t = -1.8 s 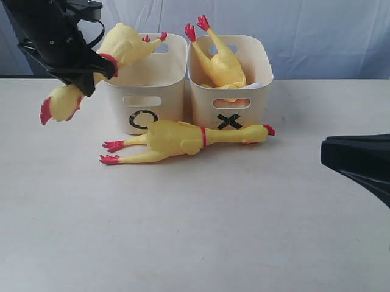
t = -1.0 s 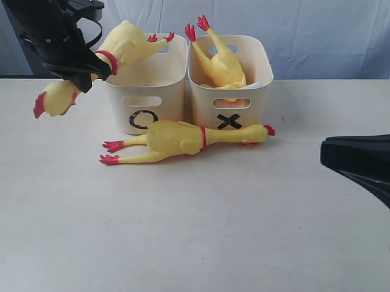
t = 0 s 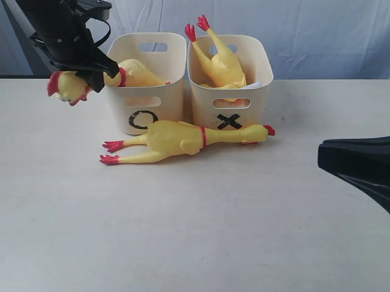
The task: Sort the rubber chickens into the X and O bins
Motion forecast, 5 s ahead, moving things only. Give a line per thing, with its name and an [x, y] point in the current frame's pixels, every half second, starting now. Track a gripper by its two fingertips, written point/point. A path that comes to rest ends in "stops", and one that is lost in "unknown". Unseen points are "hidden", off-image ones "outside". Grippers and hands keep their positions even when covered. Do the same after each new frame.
robot's left gripper: [86, 83]/[102, 90] [84, 76]/[104, 84] [78, 49]/[100, 56] [48, 22]/[70, 30] [11, 56]/[35, 64] [62, 118]/[78, 139] [166, 165]/[172, 190] [213, 140]/[219, 167] [232, 135]/[235, 160] [232, 129]/[236, 153] [230, 129]/[234, 152]
robot's right gripper: [317, 153]/[317, 153] [317, 153]/[317, 153] [317, 153]/[317, 153] [317, 153]/[317, 153] [313, 151]/[313, 151] [315, 157]/[315, 157] outside outside outside stops

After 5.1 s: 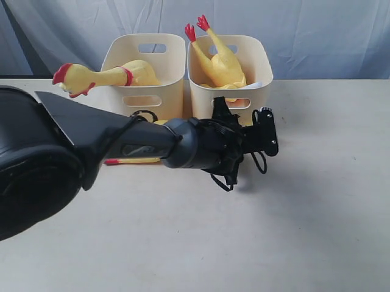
yellow rubber chicken: [186, 141] [185, 141] [187, 142] [187, 141] [188, 144] [179, 161] [169, 151] [160, 135] [131, 111] [129, 50] [177, 7]
robot's left gripper: [227, 127]/[231, 150] [228, 128]/[233, 151] [228, 132]/[232, 155] [229, 136]/[231, 146] [226, 142]/[227, 151] [227, 151]/[229, 159] [225, 146]/[227, 155] [220, 126]/[221, 136] [204, 104]/[203, 116] [192, 47]/[189, 60] outside/[234, 1]

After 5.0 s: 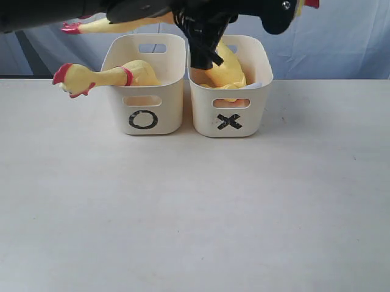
yellow rubber chicken: [177, 7] [203, 13] [201, 14] [190, 9] [174, 22] [165, 39] [170, 54] [174, 60] stops
robot's left gripper: outside/[234, 1] outside/[255, 10] outside outside outside outside outside/[177, 5] outside outside outside outside

